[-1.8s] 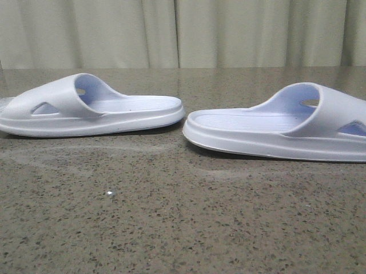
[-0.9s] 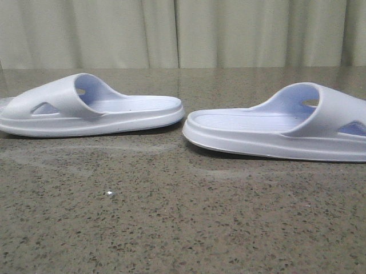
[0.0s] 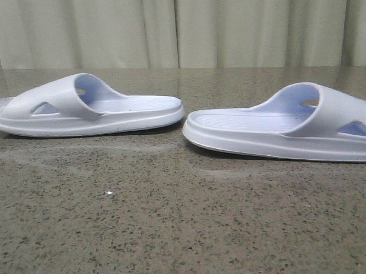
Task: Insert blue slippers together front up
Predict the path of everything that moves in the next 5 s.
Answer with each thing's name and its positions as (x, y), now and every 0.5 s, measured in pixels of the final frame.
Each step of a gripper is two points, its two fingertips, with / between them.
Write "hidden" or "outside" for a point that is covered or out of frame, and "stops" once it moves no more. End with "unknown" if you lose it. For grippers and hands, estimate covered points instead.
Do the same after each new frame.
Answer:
left gripper: outside outside outside outside outside outside outside outside (22, 85)/(0, 132) (24, 93)/(3, 131) (17, 103)/(9, 120)

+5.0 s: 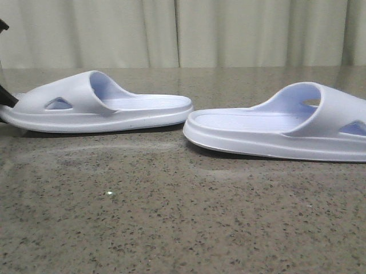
pale blue slipper: (95, 106) (102, 67) hidden hidden hidden hidden hidden hidden hidden hidden hidden
left gripper: (17, 103)/(9, 119) (26, 44)/(15, 58) outside outside outside outside outside outside outside outside outside

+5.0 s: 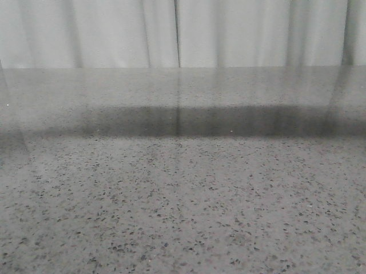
pale blue slipper: hidden (194, 5) (180, 9) (172, 13) (159, 54) (145, 95) (147, 109) (149, 118) stops
pale blue slipper: hidden hidden (236, 0) (245, 1) (240, 35) (236, 69) (231, 81) (225, 86) stops
left gripper: outside outside outside outside outside (69, 64)/(56, 81) (71, 74)/(53, 103) (67, 87)/(50, 119) (15, 32)/(1, 65) outside outside

